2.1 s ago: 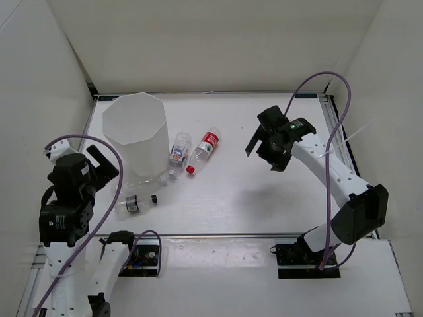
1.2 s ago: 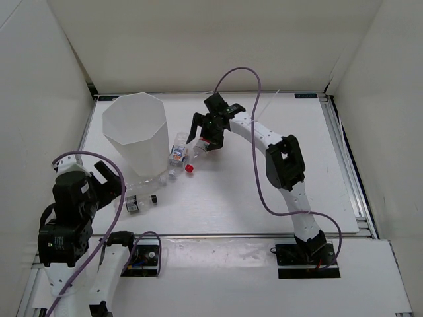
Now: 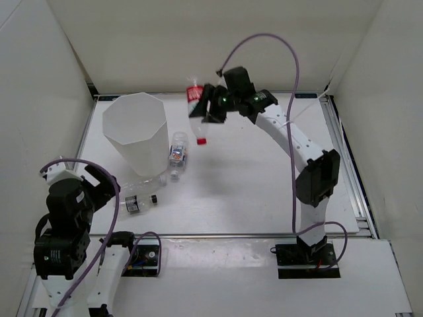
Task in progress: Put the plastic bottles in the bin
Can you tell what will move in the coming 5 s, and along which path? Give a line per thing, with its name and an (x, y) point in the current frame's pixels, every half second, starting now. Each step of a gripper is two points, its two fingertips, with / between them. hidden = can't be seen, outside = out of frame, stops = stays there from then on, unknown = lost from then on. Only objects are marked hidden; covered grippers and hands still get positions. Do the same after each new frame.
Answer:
red-label plastic bottle: (196, 109) (137, 82) (152, 122) (156, 135) (154, 134) (154, 134) (154, 134) (154, 134) (153, 134) (142, 129) (147, 129)
blue-and-orange-label plastic bottle: (177, 155) (177, 155) (187, 154) (187, 154) (187, 154) (188, 157) (197, 156) (205, 114) (150, 96) hidden hidden
robot's left gripper: (90, 193)/(113, 177) (97, 191)/(121, 179) (96, 188)/(121, 177) (95, 196)/(118, 181) (96, 196)/(118, 180) (98, 197)/(120, 180) (98, 203)/(118, 185) (101, 210)/(119, 191) (108, 208)/(126, 189) (120, 216)/(131, 194) (128, 215)/(135, 193)
robot's right gripper: (189, 117)/(200, 121) (131, 95)/(143, 93) (150, 86)/(173, 85) (208, 102)/(226, 110) (192, 139)/(208, 146) (182, 144)/(196, 151) (198, 150)/(206, 154) (208, 98)/(216, 103) (143, 86)/(162, 82) (154, 81)/(181, 72) (176, 93)/(204, 80)

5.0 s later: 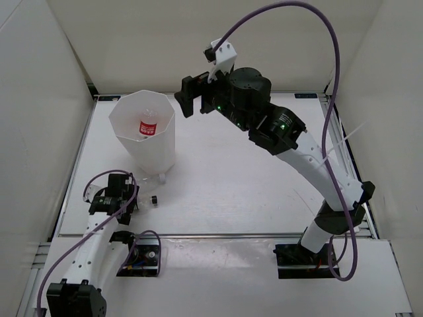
small black-capped plastic bottle: (135, 204) (128, 201) (98, 134) (139, 116) hidden hidden hidden hidden hidden hidden hidden
clear unlabelled plastic bottle: (137, 186) (137, 186) (137, 186) (137, 186) (137, 186) (137, 186) (137, 185) (137, 183) (139, 182) (138, 180) (133, 174)
robot's left gripper: (128, 215)/(135, 193) (122, 205)/(125, 190) (88, 131)/(96, 116) (115, 105)/(136, 90) (77, 146)/(86, 120) (113, 182)/(113, 159) (118, 196)/(113, 175) (123, 188)/(120, 168) (128, 186)/(129, 166) (134, 184)/(136, 173) (119, 175)/(123, 163)
robot's right gripper: (176, 93)/(204, 80) (194, 103)/(221, 89) (193, 113)/(220, 100) (198, 112)/(225, 100) (204, 115)/(232, 103) (207, 121)/(233, 108) (224, 129)/(251, 116) (232, 134)/(259, 122) (237, 141)/(264, 128) (244, 146)/(272, 135) (242, 147)/(269, 136)

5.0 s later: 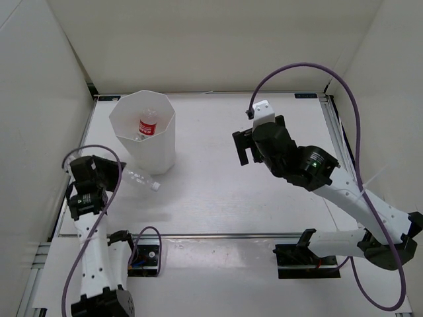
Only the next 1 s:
clear unlabelled plastic bottle: (133, 175) (97, 87) (139, 123)
robot's left gripper: (119, 175)/(123, 163) (79, 80)/(90, 69) (94, 89)/(119, 76)
robot's right gripper: (242, 147)/(269, 136) (237, 148)/(264, 140) (257, 153)/(284, 153)

